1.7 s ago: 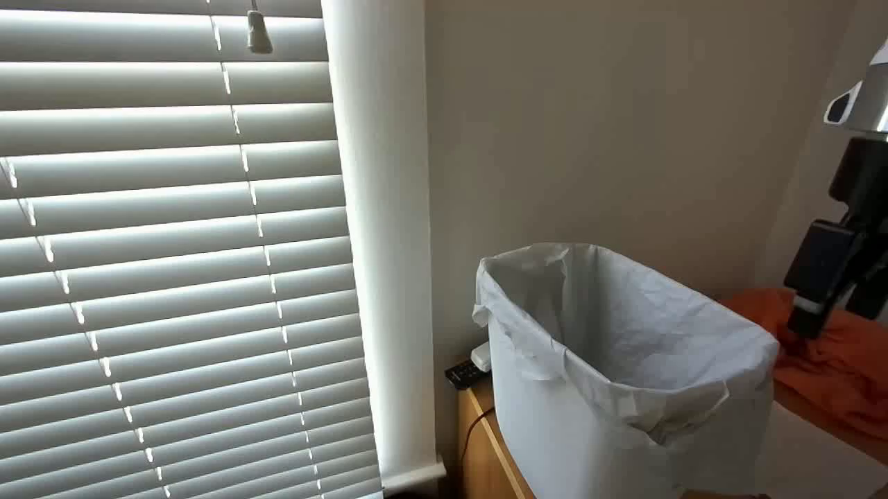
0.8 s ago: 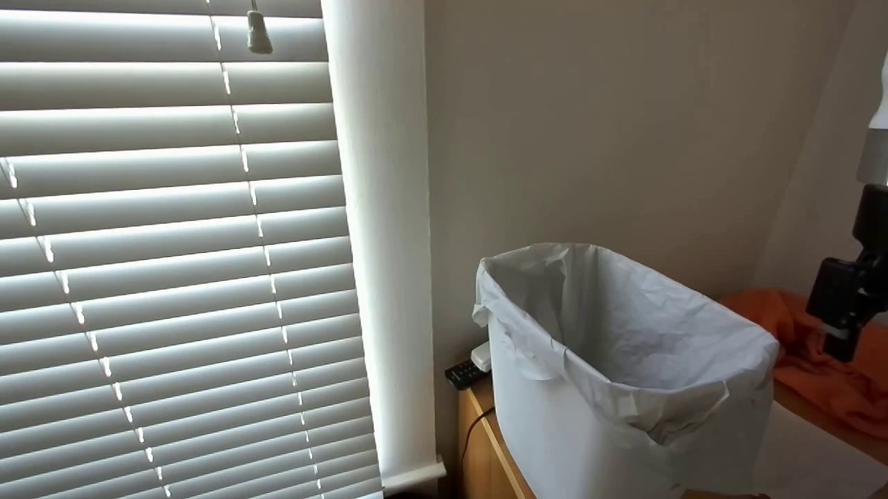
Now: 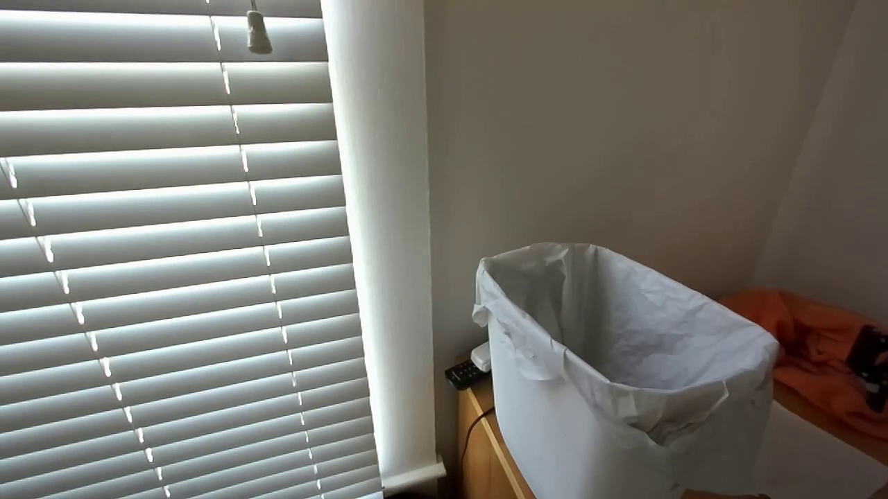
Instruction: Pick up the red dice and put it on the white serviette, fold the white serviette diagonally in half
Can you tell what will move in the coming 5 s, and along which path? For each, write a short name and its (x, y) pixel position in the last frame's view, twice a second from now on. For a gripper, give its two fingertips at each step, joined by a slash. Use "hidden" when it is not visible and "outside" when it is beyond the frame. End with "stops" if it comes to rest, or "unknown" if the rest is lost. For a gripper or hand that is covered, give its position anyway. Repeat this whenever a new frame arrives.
red dice: hidden hidden hidden hidden hidden hidden hidden (881, 432) (848, 417) (813, 426) (792, 449)
robot gripper: (878, 410)/(870, 403) (887, 426)/(884, 397) (880, 432)/(873, 401) (872, 437)/(860, 405) (864, 446)/(852, 413) (875, 460)/(853, 424) (884, 463)/(868, 439) (881, 448)/(881, 431) (834, 419)/(854, 410) (806, 428)/(813, 420) (801, 454)/(782, 443)

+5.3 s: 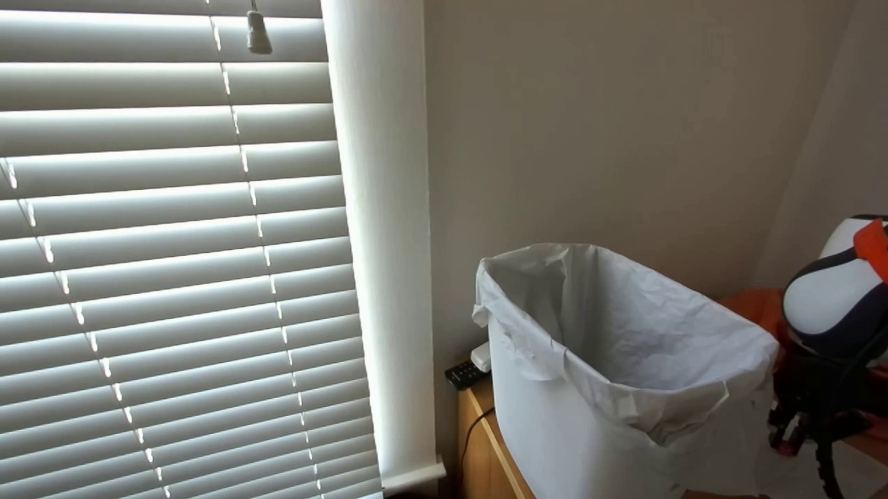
white serviette: (808, 460) (808, 460) (808, 460) (808, 460) (808, 460) (808, 460) (808, 460) (808, 460) (808, 460) (801, 460) (790, 459)
robot gripper: (794, 453)/(774, 444) (794, 456)/(764, 443) (826, 430)/(762, 399) (805, 407)/(795, 376) (856, 435)/(847, 400) (848, 452)/(839, 417) (838, 446)/(830, 410) (854, 460)/(846, 423) (856, 457)/(847, 424) (826, 440)/(819, 417) (783, 419)/(777, 406)

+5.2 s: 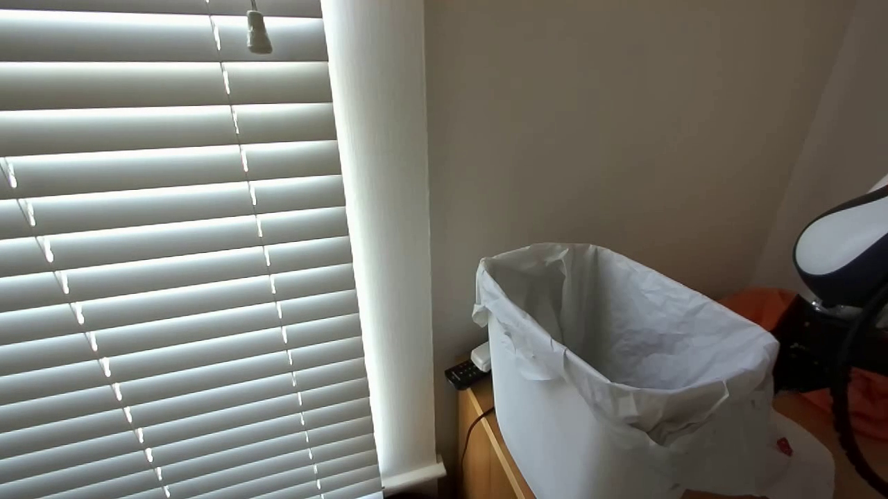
white serviette: (785, 459) (778, 465) (774, 467) (776, 464) (778, 459) (782, 452) (782, 450) (782, 451) (785, 448) (793, 435) (797, 428)
robot gripper: (766, 410)/(760, 402) (739, 426)/(733, 418) (733, 449)/(727, 441) (741, 440)/(736, 431) (751, 424)/(745, 416) (763, 401)/(758, 392) (771, 400)/(766, 392) (772, 402)/(767, 394) (779, 399)/(774, 390) (798, 375)/(793, 366) (807, 367)/(801, 359)

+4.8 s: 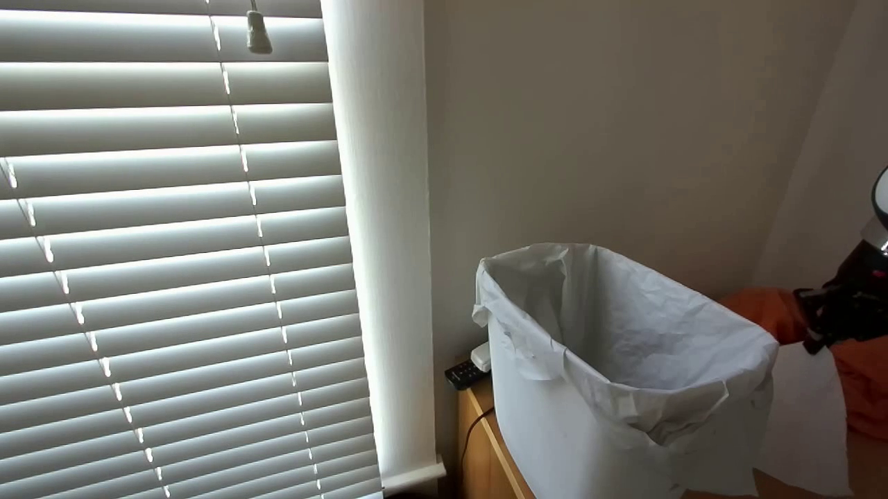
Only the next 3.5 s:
white serviette: (799, 423) (793, 435) (788, 447) (786, 456) (788, 462) (789, 463) (788, 456) (788, 455)
robot gripper: (814, 351)/(809, 342) (795, 391)/(789, 383) (775, 432)/(770, 424) (766, 457)/(760, 449) (765, 472)/(758, 463) (792, 476)/(758, 449) (805, 463)/(755, 427) (816, 414)/(761, 380)

